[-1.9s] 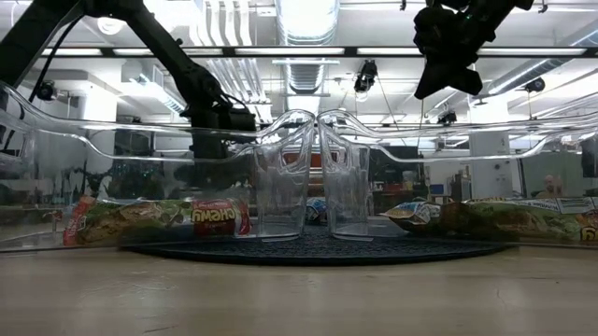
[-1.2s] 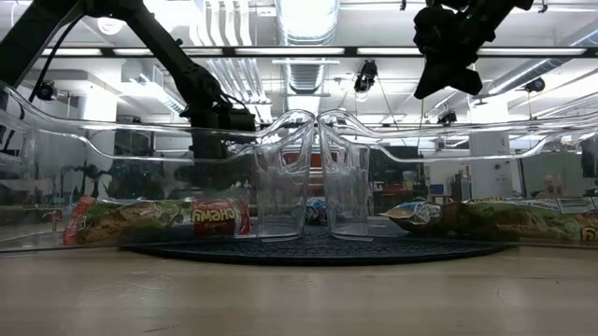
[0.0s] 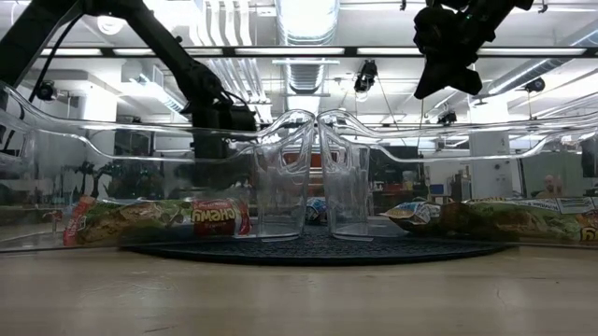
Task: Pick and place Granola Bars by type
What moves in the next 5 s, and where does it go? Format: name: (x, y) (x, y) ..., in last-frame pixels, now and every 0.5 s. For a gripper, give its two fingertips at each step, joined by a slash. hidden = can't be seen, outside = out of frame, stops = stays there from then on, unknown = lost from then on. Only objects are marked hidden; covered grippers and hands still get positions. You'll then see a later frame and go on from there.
robot's left gripper: (212, 210)/(217, 210) (214, 201)/(219, 200) (210, 191)/(215, 191) (216, 177)/(221, 176) (221, 184)/(226, 182) (229, 191)/(239, 189) (224, 209)/(235, 209) (222, 212)/(230, 212) (219, 212)/(225, 213) (213, 216)/(219, 217) (211, 216)/(218, 218)

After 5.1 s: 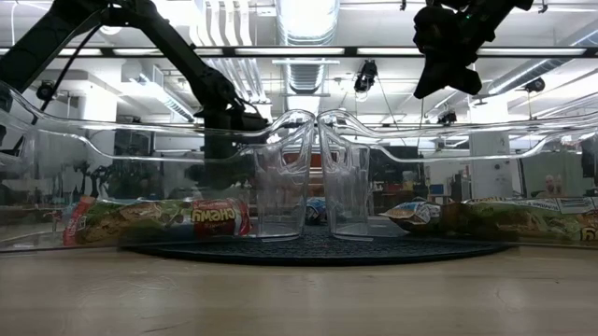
blue granola bar: hidden hidden hidden hidden hidden (221, 157) (249, 117) (310, 46) (333, 14) (352, 55) (362, 93)
robot's left gripper: (211, 216)/(218, 218) (212, 217)/(216, 218) (212, 217)/(215, 218) (212, 205)/(214, 206) (212, 194)/(215, 194) (219, 160)/(222, 160) (259, 121)/(262, 119) (313, 51)/(315, 46) outside (377, 47)/(383, 38) (366, 102)/(374, 94)
robot's right gripper: (416, 97)/(416, 97) (416, 97)/(416, 97) (416, 97)/(416, 97) (416, 97)/(416, 97) (416, 97)/(416, 97) (416, 97)/(416, 97) (421, 78)/(421, 78) (448, 52)/(448, 52) stops

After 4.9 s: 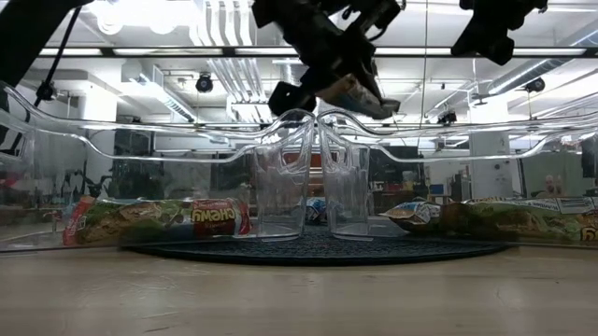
blue granola bar: (358, 98) (377, 75) (378, 68) (402, 114) (425, 160) (448, 205) stops
robot's left gripper: (362, 106)/(370, 98) (383, 85)/(391, 75) (385, 78)/(392, 67) (386, 80)/(405, 51) (389, 71)/(404, 43) (387, 36)/(387, 36) (336, 26)/(336, 26) (265, 46)/(265, 46) (243, 61)/(243, 61) (225, 92)/(225, 92) (214, 88)/(220, 81)
robot's right gripper: (452, 54)/(452, 54) (452, 55)/(452, 55) (452, 55)/(452, 55) (452, 55)/(452, 55) (452, 55)/(452, 55) (452, 55)/(452, 55) (451, 56)/(451, 57) (447, 57)/(447, 57) (441, 69)/(441, 69) (431, 89)/(431, 89) (427, 90)/(427, 90)

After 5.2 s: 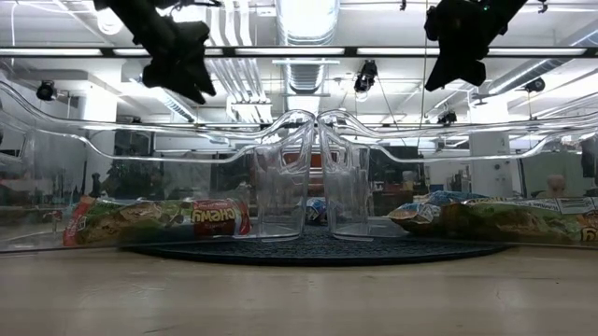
robot's left gripper: (205, 101)/(213, 93) (174, 129)/(183, 127) (159, 162)/(169, 164) (140, 186)/(151, 187) (139, 197)/(151, 197) (132, 208)/(145, 209) (126, 215)/(140, 216) (134, 214)/(148, 215) (140, 214)/(154, 215) (139, 215)/(152, 215) (136, 215)/(149, 215)

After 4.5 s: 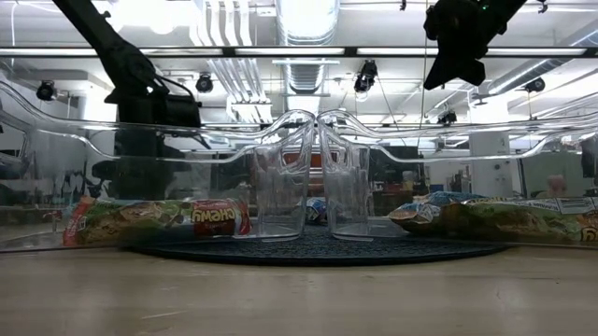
red granola bar: hidden hidden hidden hidden hidden hidden (209, 79) (182, 74) (119, 150) (114, 192) (117, 198)
robot's left gripper: (139, 215)/(152, 215) (136, 215)/(149, 215) (133, 216)/(147, 216) (131, 216)/(135, 216) (129, 210)/(133, 210) (154, 167)/(158, 165) (196, 99)/(198, 95) (151, 72)/(150, 65) (139, 111)/(134, 98) (147, 123)/(140, 107) (182, 127)/(182, 114)

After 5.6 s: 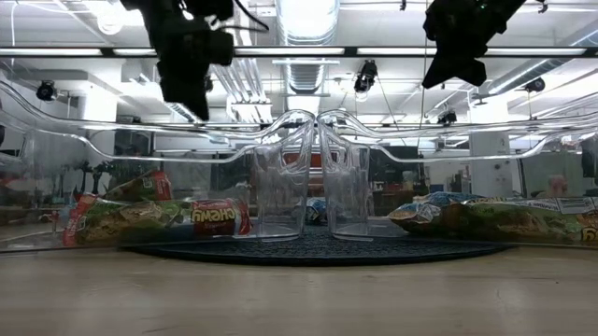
robot's left gripper: (204, 117)/(204, 117) (203, 103)/(203, 103) (212, 107)/(212, 107) stops
robot's right gripper: (424, 87)/(424, 87) (420, 84)/(420, 85) (420, 85)/(420, 85) (409, 93)/(409, 93) (422, 133)/(422, 133) (422, 173)/(431, 175) (420, 191)/(438, 192) (426, 210)/(442, 209) (434, 216)/(450, 215) (439, 219)/(449, 218) (437, 205)/(441, 205)

